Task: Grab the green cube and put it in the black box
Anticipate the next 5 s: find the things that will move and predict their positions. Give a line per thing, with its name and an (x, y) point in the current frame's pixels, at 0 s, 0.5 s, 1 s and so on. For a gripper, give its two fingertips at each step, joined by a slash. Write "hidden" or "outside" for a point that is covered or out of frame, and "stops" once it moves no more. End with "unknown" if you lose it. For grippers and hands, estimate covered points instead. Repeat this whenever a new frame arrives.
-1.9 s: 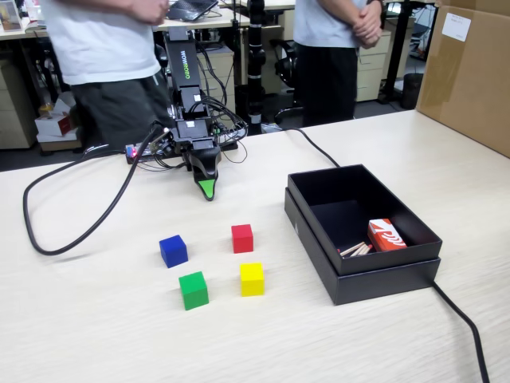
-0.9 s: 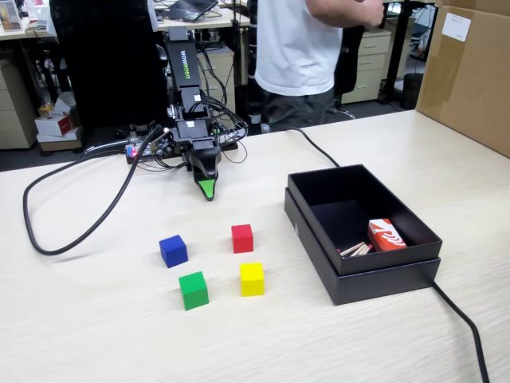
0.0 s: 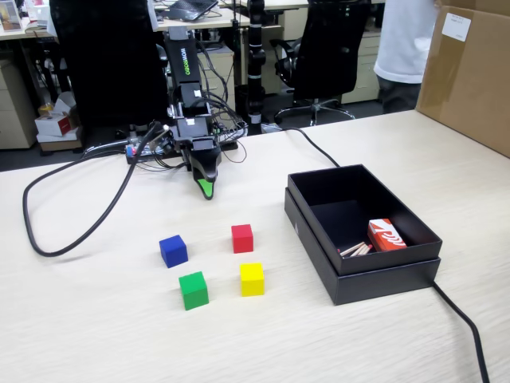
green cube: (194, 290) (194, 290) (194, 290) (194, 290) (194, 290) (194, 290) (194, 290) (210, 246) (226, 201) (241, 156) (312, 155)
black robot gripper: (209, 199)/(212, 181) (203, 176)/(212, 173) (194, 178)/(199, 179) (186, 213)/(193, 216) (186, 238)/(193, 246) (189, 261)/(195, 275) (192, 283)/(197, 303) (207, 243)/(214, 258) (222, 202)/(231, 213) (237, 162)/(248, 168) (304, 165)/(326, 163)

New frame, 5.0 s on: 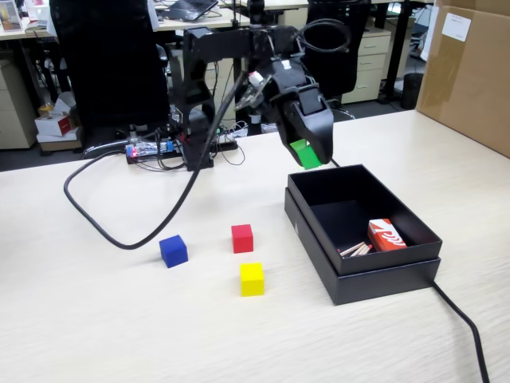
green cube: (312, 155) (328, 197) (328, 213) (329, 223) stops
black robot gripper: (304, 165)/(326, 163) (320, 203)/(341, 206) (322, 216)/(345, 221) (321, 218)/(349, 222) (310, 196)/(347, 187) (263, 167)/(287, 146) (225, 182)/(236, 168) (202, 196)/(205, 182) (202, 202)/(203, 182) stops

